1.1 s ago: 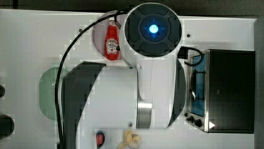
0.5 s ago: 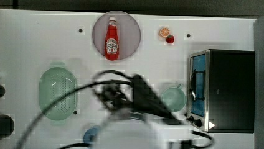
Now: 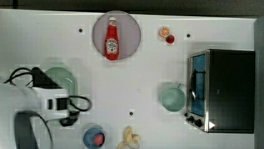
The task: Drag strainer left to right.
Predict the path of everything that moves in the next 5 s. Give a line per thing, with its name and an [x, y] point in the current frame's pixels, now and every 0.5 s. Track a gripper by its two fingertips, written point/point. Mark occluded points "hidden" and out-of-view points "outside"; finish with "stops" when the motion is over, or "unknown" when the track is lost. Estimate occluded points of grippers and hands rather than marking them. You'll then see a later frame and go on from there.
green oval strainer: [58, 94] [58, 94] [58, 94] [58, 94] [58, 94] [63, 94] [80, 89] [101, 89] [117, 90] [131, 91] [138, 90]
gripper: [71, 113]/[52, 96] [46, 115]/[36, 96] [52, 106]/[51, 87] [65, 104]/[64, 86] [68, 104]/[67, 88] [78, 104]/[77, 88] [91, 97]/[93, 80] [110, 98]/[111, 81] [131, 98]/[132, 81] [144, 98]/[144, 82] [149, 98]/[150, 81]

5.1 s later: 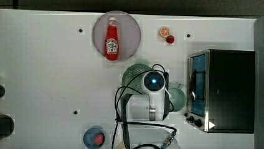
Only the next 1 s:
gripper: [150, 98]/[151, 82] [147, 101]/[143, 84] [152, 98]/[143, 74]

